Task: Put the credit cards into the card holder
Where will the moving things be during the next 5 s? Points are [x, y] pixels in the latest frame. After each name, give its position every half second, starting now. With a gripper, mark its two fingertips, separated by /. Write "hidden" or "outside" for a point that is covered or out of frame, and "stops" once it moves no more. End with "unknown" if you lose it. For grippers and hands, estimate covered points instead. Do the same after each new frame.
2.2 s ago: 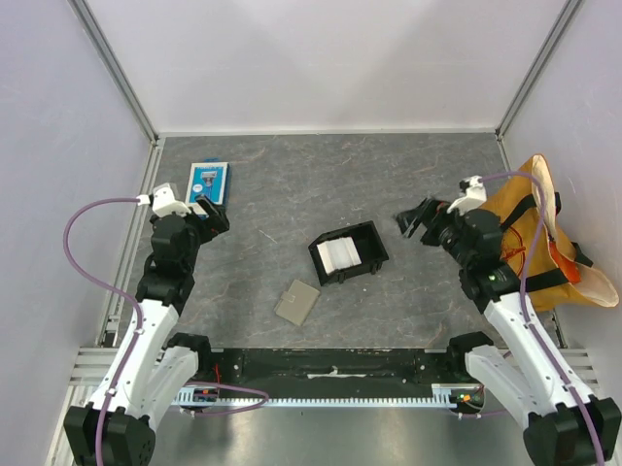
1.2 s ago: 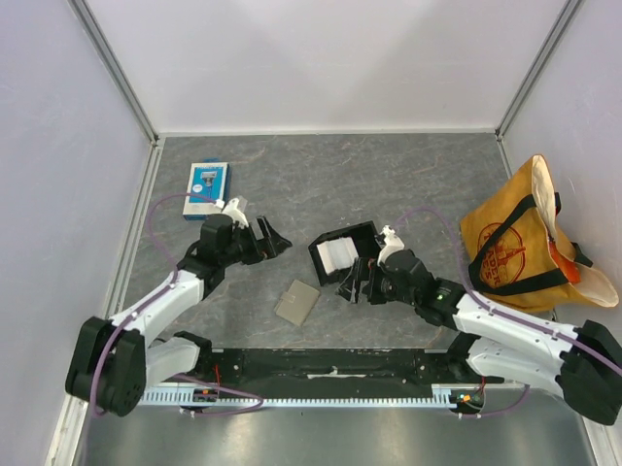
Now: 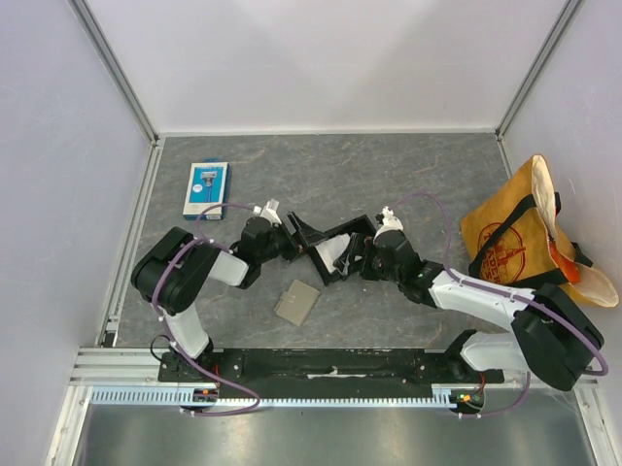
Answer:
grey-beige card holder: [297, 302] [297, 302] [297, 302] [297, 302] [298, 303] [311, 293] [333, 273] hidden [334, 318] [334, 318] [327, 320]
robot's left gripper: [314, 247]/[327, 236] [322, 235]/[335, 224] [306, 237]/[323, 226] [271, 284]/[286, 278] [277, 301]/[281, 300] [277, 305]/[284, 303] [263, 288]/[283, 282] [255, 289]/[276, 281] [267, 309]/[284, 304] [299, 330]/[313, 327] [316, 319]/[322, 318]
robot's right gripper: [336, 262]/[361, 265] [338, 258]/[362, 261] [345, 262]/[368, 263] [325, 298]/[344, 301] [297, 307]/[310, 310] [311, 301]/[311, 301] [349, 302]/[349, 302] [319, 330]/[336, 319] [348, 305]/[367, 301] [344, 306]/[362, 302] [341, 318]/[348, 317]

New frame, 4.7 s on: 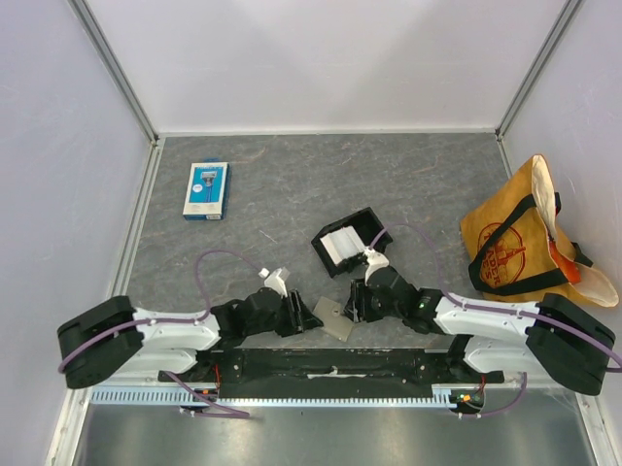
grey-beige card holder: [334, 318] [319, 316] [305, 295] [305, 295] [306, 292] [306, 293] [307, 299] [308, 305] [310, 315] [311, 325] [310, 327]
robot's left gripper: [313, 325]/[322, 323] [303, 303]/[308, 301] [277, 294]/[293, 290] [287, 297]/[303, 294] [294, 289]/[307, 287] [295, 284]/[312, 281] [301, 289]/[306, 288] [300, 297]/[300, 297] [306, 313]/[306, 313] stops
robot's right gripper: [342, 313]/[354, 310] [324, 335]/[331, 334] [318, 322]/[330, 321] [322, 305]/[333, 304] [311, 304]/[316, 304] [310, 311]/[310, 311] [309, 317]/[309, 317] [309, 322]/[309, 322] [325, 311]/[330, 309] [318, 322]/[324, 319] [312, 332]/[318, 327]

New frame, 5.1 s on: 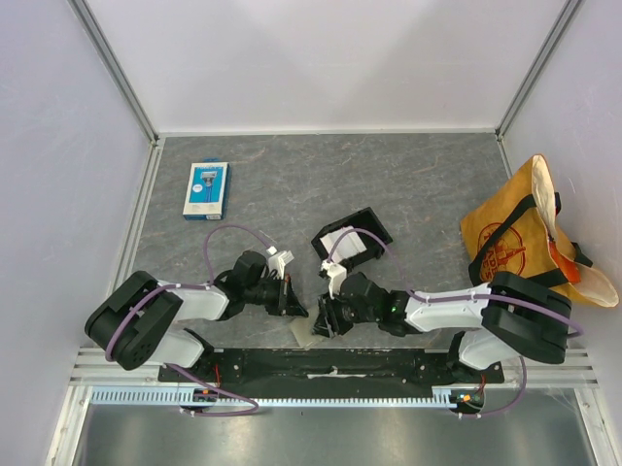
grey-beige card holder: [310, 327] [301, 327] [298, 328] [299, 324] [300, 319] [306, 318] [306, 317] [305, 323] [309, 319] stops
robot's left gripper: [307, 314]/[307, 314] [306, 314]/[306, 314] [304, 313]/[304, 313] [303, 310]/[303, 310] [296, 300]/[296, 300] [292, 303]/[299, 297] [281, 306]/[295, 300] [287, 310]/[290, 309] [280, 312]/[289, 309] [288, 322]/[299, 320] [290, 321]/[298, 319]
robot's right gripper: [312, 332]/[318, 328] [308, 335]/[308, 335] [302, 339]/[302, 339] [301, 357]/[301, 357] [324, 347]/[325, 345] [324, 301]/[333, 299] [323, 316]/[344, 317] [308, 313]/[326, 315] [307, 292]/[325, 292] [317, 303]/[337, 301] [327, 311]/[341, 308]

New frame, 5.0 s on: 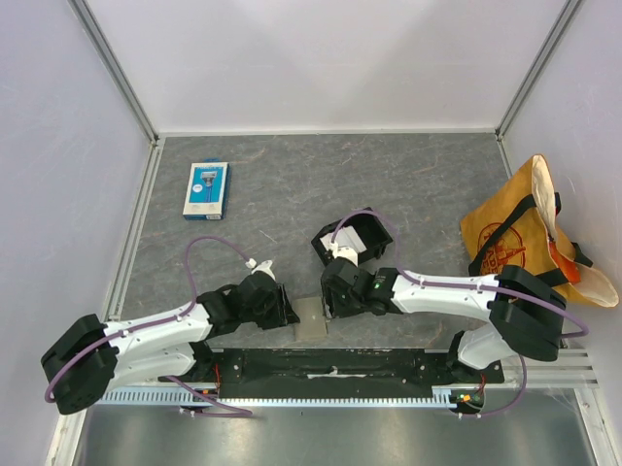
robot's left gripper: [290, 321]/[298, 319] [292, 320]/[297, 319] [289, 306]/[301, 303] [297, 279]/[311, 275] [310, 269]/[321, 266] [315, 267]/[325, 264] [320, 266]/[329, 263] stops
robot's right gripper: [325, 312]/[339, 309] [344, 315]/[345, 315] [334, 271]/[351, 268] [342, 230]/[366, 227] [340, 234]/[364, 230] [337, 236]/[361, 233] [336, 235]/[357, 233] [341, 233]/[357, 232] [343, 232]/[357, 231] [347, 230]/[357, 230] [350, 228]/[356, 228]

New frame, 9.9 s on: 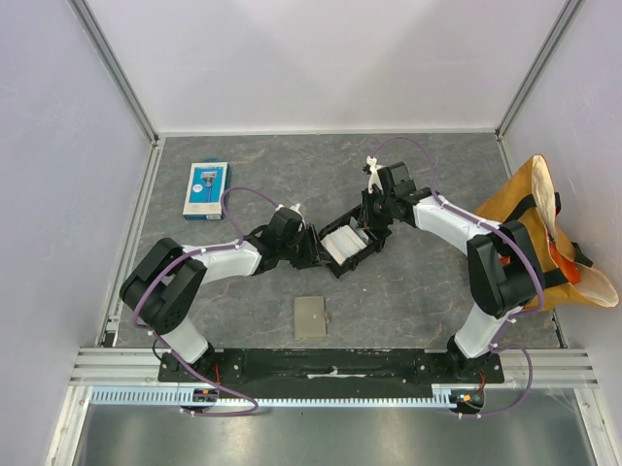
white credit card: [360, 230] [360, 219] [370, 261] [380, 310] [378, 310] hidden hidden hidden hidden hidden [334, 294]
robot's left gripper: [323, 262]/[331, 260] [319, 263]/[329, 259] [302, 266]/[315, 262] [286, 275]/[300, 271] [284, 279]/[298, 275] [284, 279]/[298, 275] [284, 279]/[298, 275] [284, 279]/[298, 275] [283, 281]/[297, 278] [284, 282]/[298, 278] [289, 286]/[290, 285]
robot's right gripper: [358, 227]/[358, 227] [362, 210]/[362, 210] [378, 257]/[378, 257] [378, 296]/[378, 296] [373, 296]/[373, 296] [371, 296]/[371, 296] [378, 301]/[378, 301] [376, 298]/[376, 298] [373, 292]/[373, 292] [372, 293]/[372, 293] [361, 287]/[361, 287]

